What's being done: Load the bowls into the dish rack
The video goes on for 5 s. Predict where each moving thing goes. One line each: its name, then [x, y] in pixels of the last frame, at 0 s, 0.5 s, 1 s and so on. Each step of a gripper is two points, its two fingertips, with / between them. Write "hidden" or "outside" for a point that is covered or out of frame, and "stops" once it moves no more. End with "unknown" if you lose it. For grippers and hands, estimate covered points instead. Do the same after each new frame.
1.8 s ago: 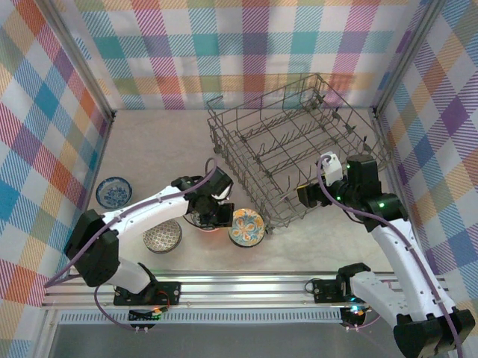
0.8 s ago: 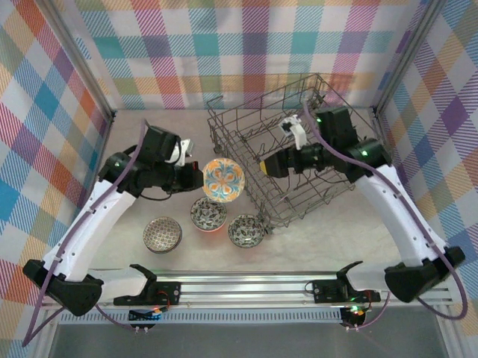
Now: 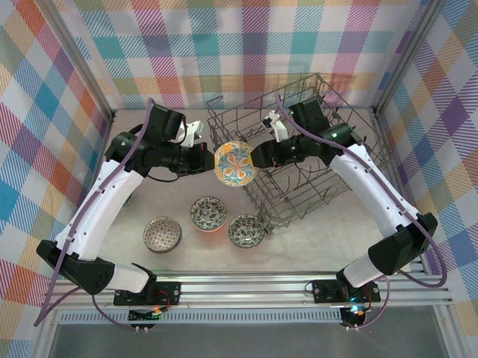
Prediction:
orange and blue floral bowl: [236, 163] [240, 158] [253, 142] [314, 110] [330, 122] hidden hidden hidden hidden [350, 140] [350, 140]
robot's left gripper: [214, 165]/[215, 165] [219, 161]/[220, 161] [223, 134]/[236, 130] [225, 129]/[239, 124] [220, 127]/[233, 121] [217, 127]/[230, 121] [217, 127]/[229, 121] [217, 128]/[229, 122] [217, 128]/[229, 122] [218, 127]/[230, 121] [218, 131]/[230, 126]
robot's right gripper: [250, 162]/[258, 160] [255, 157]/[257, 157] [271, 141]/[271, 141] [333, 115]/[334, 115] [346, 123]/[347, 123] [367, 121]/[368, 121] [365, 121]/[366, 121] [362, 123]/[363, 123] [364, 125]/[364, 125] [358, 127]/[359, 126] [356, 129]/[357, 128]

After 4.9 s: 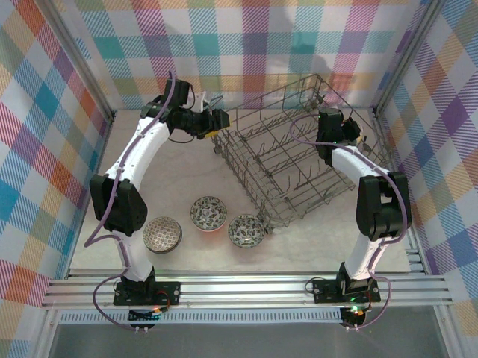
robot's left gripper: [218, 131]/[230, 125] [216, 132]/[228, 126] [212, 134]/[224, 128] [197, 157]/[212, 151] [200, 192]/[217, 186] [208, 219]/[225, 210] [218, 233]/[233, 225] [225, 238]/[237, 232] [230, 236]/[237, 233] [233, 236]/[234, 235] [226, 231]/[227, 230]
robot's right gripper: [356, 128]/[357, 128] [347, 140]/[352, 137] [342, 139]/[360, 131] [334, 142]/[361, 134] [326, 140]/[353, 133] [321, 139]/[350, 134] [320, 147]/[350, 143] [320, 150]/[350, 146] stops

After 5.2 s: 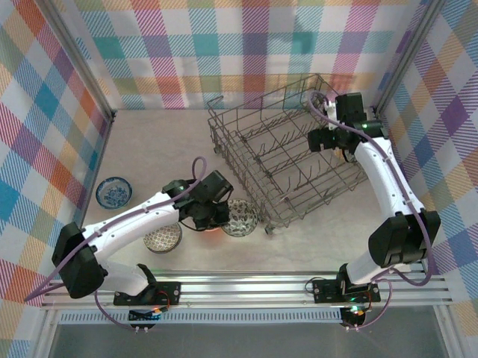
black leaf-patterned bowl: [239, 218] [211, 166] [232, 109] [247, 110] [259, 111] [261, 113] [264, 115] [280, 116] [310, 121] hidden hidden
robot's left gripper: [221, 222]/[222, 222] [195, 174]/[196, 174] [216, 115]/[217, 114] [234, 116]/[235, 116] [245, 117]/[246, 117] [245, 117]/[246, 117] [246, 119]/[248, 118] [236, 115]/[250, 113] [213, 121]/[227, 117] stops
robot's right gripper: [316, 141]/[344, 136] [301, 119]/[325, 116] [287, 108]/[299, 106] [274, 103]/[284, 102] [275, 103]/[283, 103] [275, 107]/[280, 107] [279, 110]/[280, 110] [293, 112]/[294, 112] [348, 118]/[349, 118] [354, 130]/[355, 130] [350, 129]/[351, 128]

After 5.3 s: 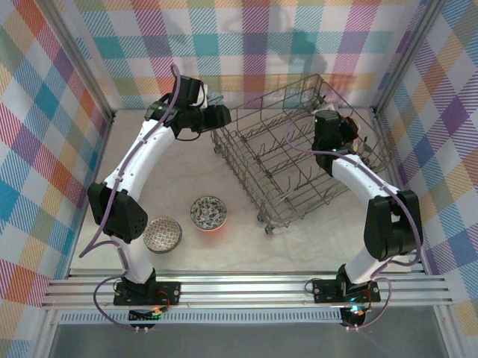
black leaf-patterned bowl: [346, 134] [344, 137] [342, 137] [341, 138] [340, 139] [339, 139] [338, 140] [338, 143] [338, 144] [337, 146] [337, 149]
robot's right gripper: [352, 124]/[353, 124] [349, 126]/[349, 126] [347, 127]/[348, 127] [346, 127]/[347, 127] [344, 128]/[344, 128] [343, 131]/[343, 131] [341, 134]/[342, 133] [337, 142]/[340, 138] [337, 141]/[340, 138] [339, 145]/[342, 142] [340, 152]/[342, 149]

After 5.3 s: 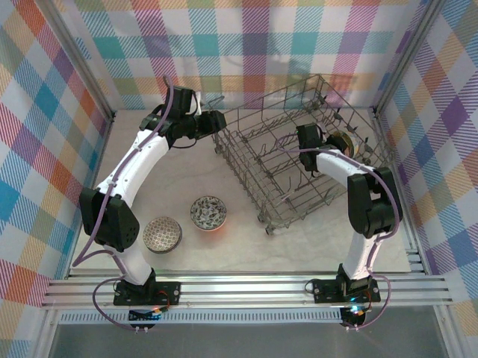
black leaf-patterned bowl: [208, 213] [208, 213] [208, 213] [208, 213] [209, 213] [210, 213] [211, 209] [208, 195] [204, 181] [218, 127] [230, 106]
robot's left gripper: [213, 128]/[224, 123] [198, 136]/[210, 130] [182, 181]/[196, 177] [186, 209]/[199, 207] [190, 211]/[200, 211] [193, 211]/[197, 212] [195, 211]/[196, 211] [195, 208]/[195, 208] [187, 183]/[187, 183] [190, 121]/[191, 121] [222, 111]/[223, 111]
robot's right gripper: [342, 147]/[345, 144] [339, 141]/[356, 130] [320, 123]/[342, 116] [307, 126]/[329, 120] [307, 129]/[328, 123] [307, 129]/[328, 123] [307, 129]/[328, 123] [305, 129]/[326, 123] [300, 123]/[321, 117] [280, 111]/[298, 106] [264, 110]/[279, 104]

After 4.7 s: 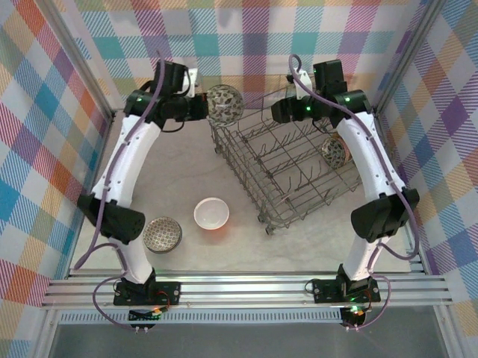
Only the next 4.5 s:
black leaf-patterned bowl: [223, 105] [235, 106] [247, 107] [254, 109] [282, 118] [310, 127] [322, 132] [329, 135] [336, 139] [335, 138]
robot's left gripper: [206, 109]/[207, 109] [227, 110]/[227, 110] [233, 111]/[233, 111] [237, 112]/[238, 112] [237, 111]/[248, 110] [222, 112]/[237, 110] [213, 130]/[228, 128] stops
robot's right gripper: [273, 112]/[290, 107] [262, 108]/[276, 103] [263, 108]/[273, 106] [269, 108]/[272, 107] [278, 113]/[279, 112] [324, 123]/[325, 123] [347, 143]/[348, 143] [347, 132]/[348, 132] [344, 133]/[345, 132] [340, 128]/[341, 127]

